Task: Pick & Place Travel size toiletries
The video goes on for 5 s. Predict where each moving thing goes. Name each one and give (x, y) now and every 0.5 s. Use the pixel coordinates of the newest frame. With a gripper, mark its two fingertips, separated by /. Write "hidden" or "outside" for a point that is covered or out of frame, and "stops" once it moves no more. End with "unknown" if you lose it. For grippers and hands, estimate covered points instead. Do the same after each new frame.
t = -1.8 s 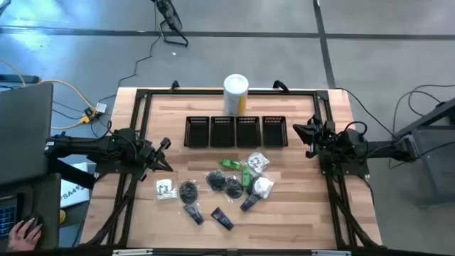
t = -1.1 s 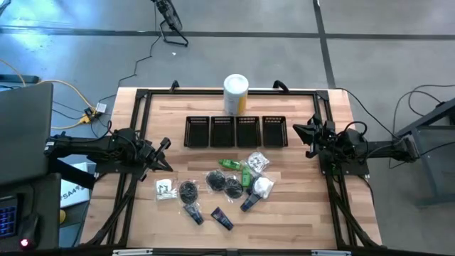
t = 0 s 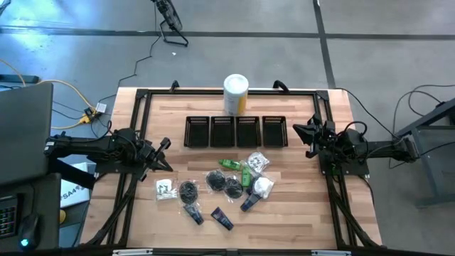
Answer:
robot's left gripper: (173, 171)/(173, 171) (173, 171)/(173, 171) (173, 171)/(173, 171) (173, 171)/(173, 171) (173, 171)/(173, 171) (173, 171)/(173, 171) (173, 171)/(173, 171) (173, 171)/(173, 171) (173, 171)/(173, 171) (174, 170)/(174, 170) (180, 159)/(180, 159)

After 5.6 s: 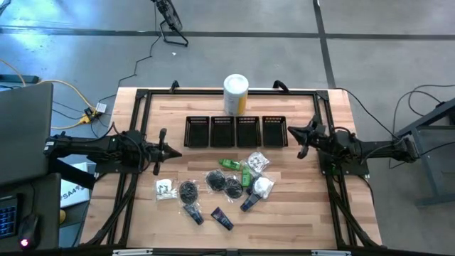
robot's left gripper: (182, 156)/(182, 156) (182, 154)/(182, 154) (182, 149)/(182, 149) (182, 146)/(182, 146) stops
robot's right gripper: (288, 128)/(288, 127) (287, 128)/(287, 128) (283, 142)/(283, 141) (284, 144)/(284, 143) (284, 145)/(284, 144) (285, 141)/(285, 141) (280, 143)/(280, 143) (274, 148)/(274, 147) (266, 156)/(266, 156) (265, 171)/(265, 171) (266, 175)/(266, 175)

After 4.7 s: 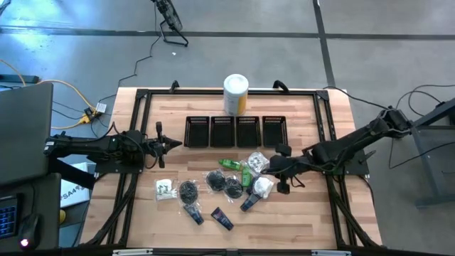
white cotton packet: (263, 187) (263, 187) (263, 187) (263, 187) (263, 187) (264, 188) (264, 189) (265, 190) (265, 191) (264, 187) (261, 175)
robot's right gripper: (266, 173)/(266, 173) (267, 177)/(267, 177) (263, 173)/(263, 173) (263, 177)/(264, 174) (262, 177)/(265, 169) (259, 175)/(266, 168) (258, 177)/(265, 170) (257, 181)/(262, 176) (260, 179)/(260, 179) (259, 178)/(259, 178) (259, 166)/(259, 165)

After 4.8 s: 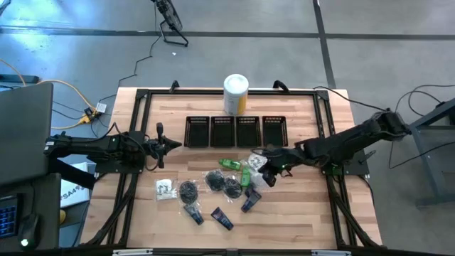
white cotton packet: (262, 180) (261, 168) (260, 156) (263, 136) (271, 123) (275, 124) (276, 128) (277, 132) stops
robot's right gripper: (258, 171)/(258, 171) (261, 159)/(261, 159) (261, 153)/(261, 153) (263, 129)/(263, 129) (271, 115)/(272, 115) (277, 120)/(277, 120) (276, 125)/(276, 125) (275, 125)/(276, 125) (276, 119)/(280, 117) (270, 116)/(272, 115) (268, 134)/(268, 134)

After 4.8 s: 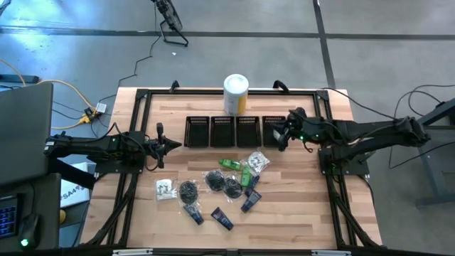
dark blue tube: (252, 185) (252, 185) (252, 185) (252, 185) (252, 185) (252, 185) (252, 185) (252, 185) (251, 185) (250, 181) (247, 176)
robot's right gripper: (269, 124)/(269, 124) (267, 147)/(267, 147) (261, 158)/(261, 158) (254, 162)/(254, 162) (253, 172)/(254, 160) (254, 179)/(253, 167) (255, 187)/(253, 176) (255, 188)/(252, 178) (254, 189)/(252, 178) (254, 187)/(252, 180) (253, 186)/(252, 183)

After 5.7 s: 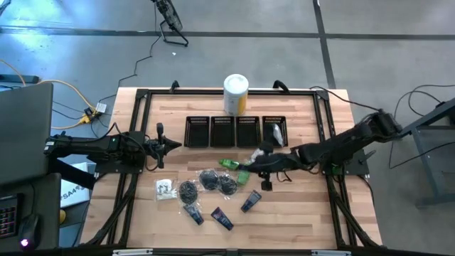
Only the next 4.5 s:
dark blue tube: (244, 168) (245, 141) (248, 127) (248, 129) (249, 133) stops
robot's right gripper: (247, 170)/(247, 166) (246, 140)/(247, 138) (247, 131)/(248, 129) (249, 131)/(250, 129) (247, 132)/(249, 131) (246, 135)/(248, 133) (246, 134)/(250, 130) (243, 133)/(245, 130) (251, 144)/(252, 140) (259, 164)/(260, 160)

